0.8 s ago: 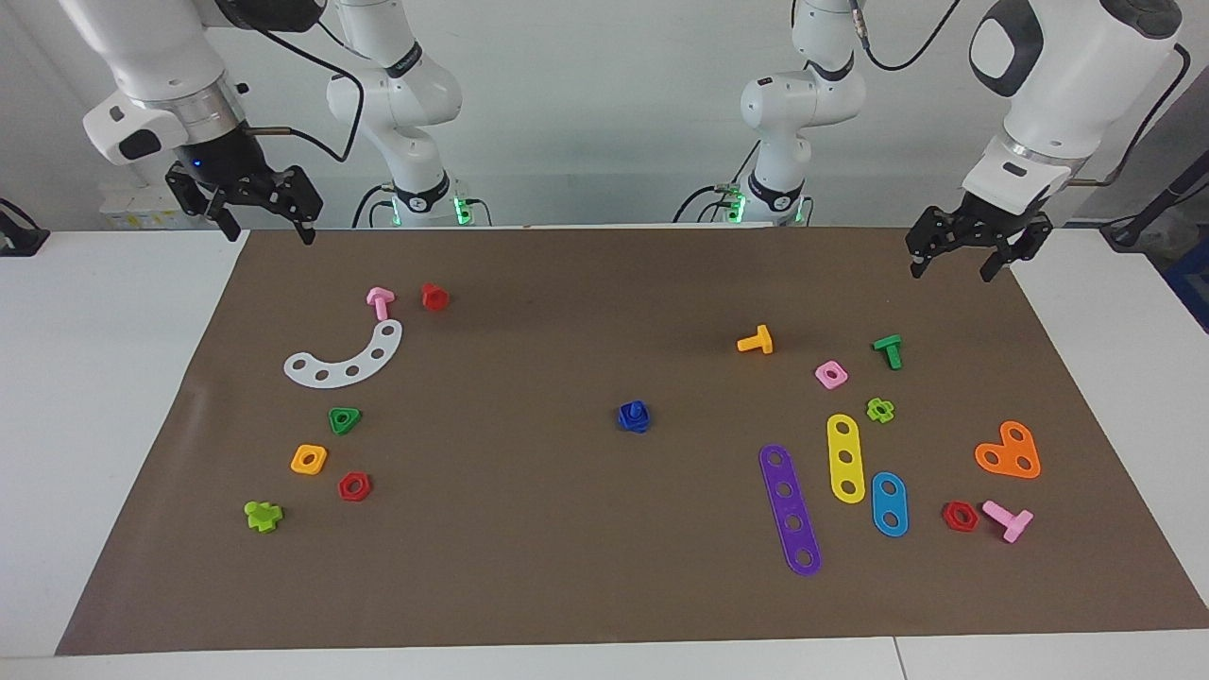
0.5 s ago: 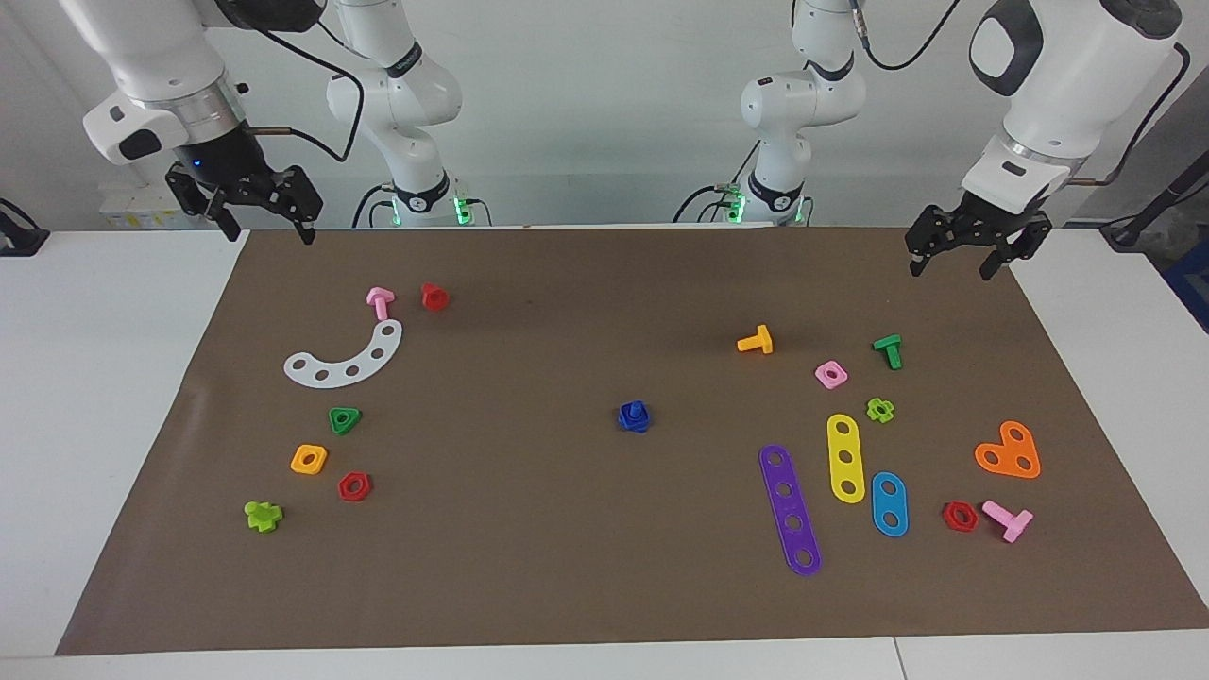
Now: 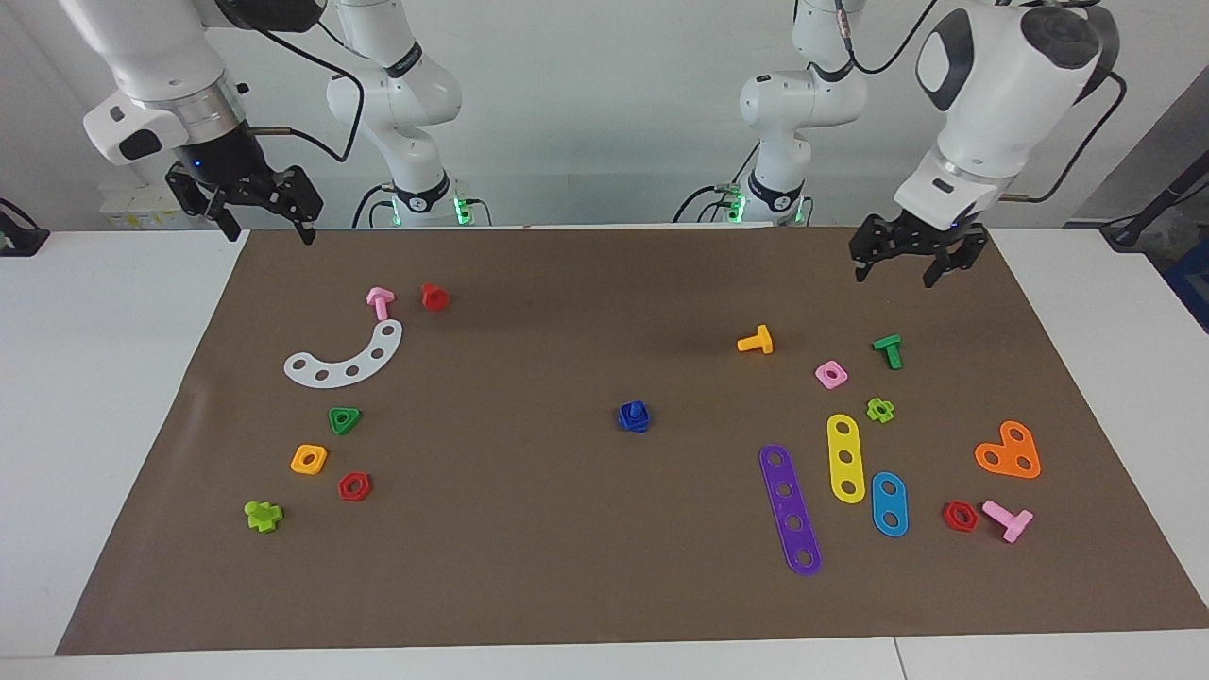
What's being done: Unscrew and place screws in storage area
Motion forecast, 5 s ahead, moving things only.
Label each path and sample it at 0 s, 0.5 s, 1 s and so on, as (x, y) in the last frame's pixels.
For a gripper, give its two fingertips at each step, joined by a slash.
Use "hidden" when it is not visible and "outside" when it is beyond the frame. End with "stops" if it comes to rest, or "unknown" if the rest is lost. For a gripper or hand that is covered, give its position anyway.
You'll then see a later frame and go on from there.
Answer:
blue square nut: (633, 414) (633, 414) (633, 414) (633, 414) (633, 414) (635, 410) (640, 405) (700, 400) (766, 403) stops
robot's left gripper: (860, 278)/(923, 282) (719, 343)/(776, 344) (632, 389)/(682, 385) (620, 419)/(664, 417) (613, 421)/(650, 420) (620, 423)/(646, 422) (628, 413)/(654, 411) (681, 417)/(708, 411) (773, 404)/(799, 403) (763, 406)/(797, 406) (811, 389)/(864, 388)
robot's right gripper: (237, 235)/(307, 239) (237, 235)/(307, 239) (237, 235)/(307, 239) (237, 235)/(307, 239) (238, 235)/(307, 239) (238, 235)/(307, 239) (238, 235)/(307, 239) (238, 235)/(308, 238) (246, 242)/(316, 245) (397, 304)/(463, 305) (562, 377)/(619, 380)

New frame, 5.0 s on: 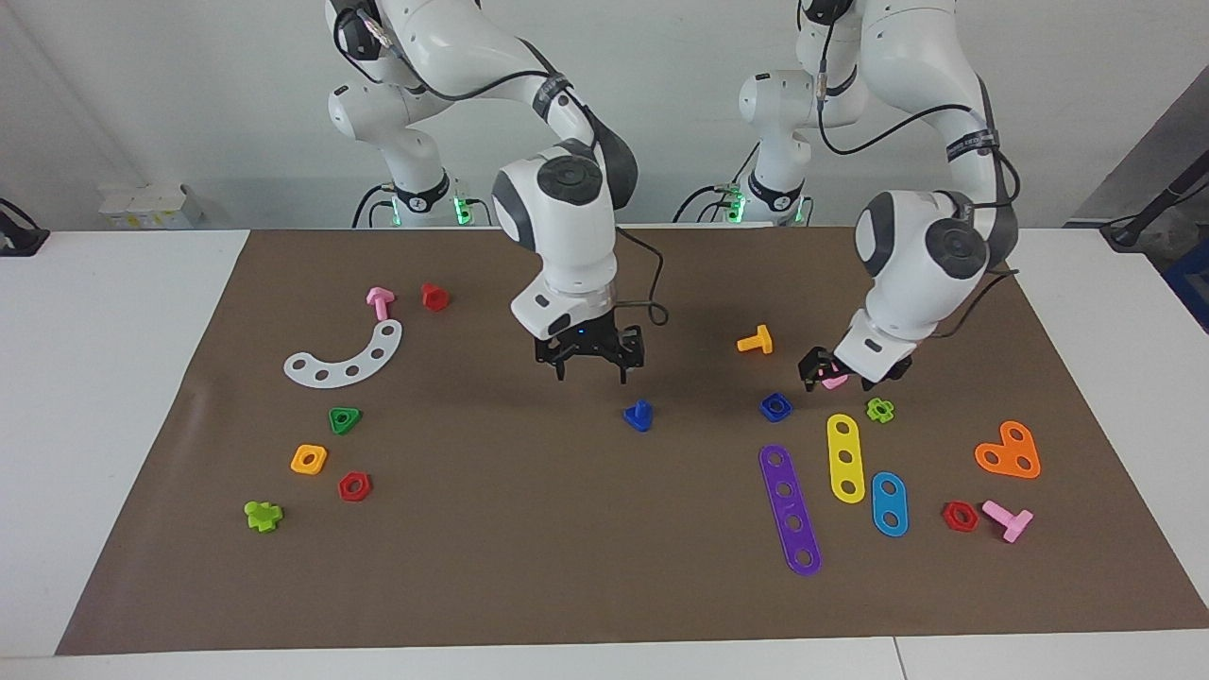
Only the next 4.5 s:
blue triangular-head screw: (638, 416) (638, 416) (638, 416) (637, 416) (624, 419) (510, 413) (406, 410) (393, 416) stops
robot's left gripper: (811, 389)/(864, 388) (916, 347)/(970, 349) (928, 276)/(987, 274) (924, 253)/(984, 251) (924, 252)/(984, 249) (927, 254)/(988, 251) (874, 257)/(936, 256) (881, 259)/(942, 257) (894, 260)/(956, 255) (894, 260)/(956, 256)
robot's right gripper: (562, 377)/(619, 380) (611, 411)/(663, 412) (627, 415)/(658, 414) (628, 414)/(649, 414) (631, 414)/(642, 413) (482, 412)/(494, 412) (389, 410)/(400, 410) (387, 414)/(398, 414) (372, 413)/(409, 413) (257, 336)/(320, 339)

